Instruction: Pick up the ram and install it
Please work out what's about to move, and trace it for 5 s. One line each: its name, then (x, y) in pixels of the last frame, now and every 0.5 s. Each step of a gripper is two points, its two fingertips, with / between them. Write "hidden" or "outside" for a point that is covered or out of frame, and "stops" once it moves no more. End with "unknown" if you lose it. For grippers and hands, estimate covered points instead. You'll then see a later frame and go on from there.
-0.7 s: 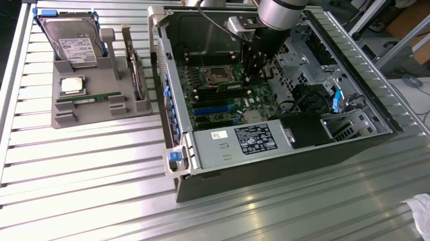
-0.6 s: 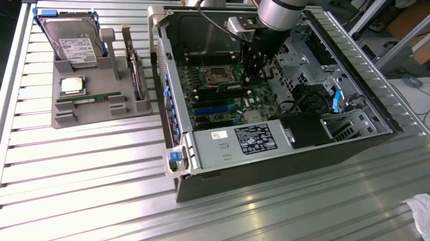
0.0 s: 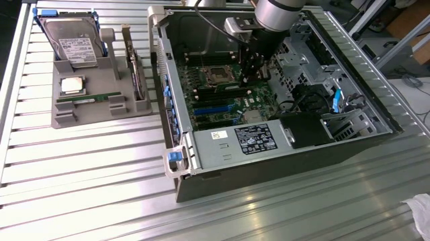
green RAM stick: (236, 87) (233, 87) (231, 88) (229, 89) (226, 89) (224, 90) (222, 91) stops
gripper: (238, 128)/(239, 129) (235, 128)/(235, 129) (232, 129)/(232, 130) (231, 130)/(231, 131) (228, 131)/(229, 132) (225, 131)/(225, 133) (223, 132)/(223, 133) stops

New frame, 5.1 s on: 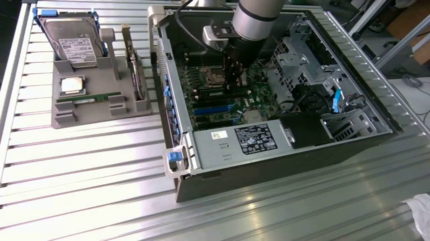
gripper: (222, 134)/(222, 135) (222, 131)/(222, 136) (223, 129)/(223, 132) (238, 131)/(238, 131) (251, 131)/(251, 131) (259, 128)/(259, 128) (265, 121)/(265, 122) (266, 121)/(266, 121) (266, 121)/(266, 121) (260, 123)/(260, 123) (255, 125)/(255, 125)

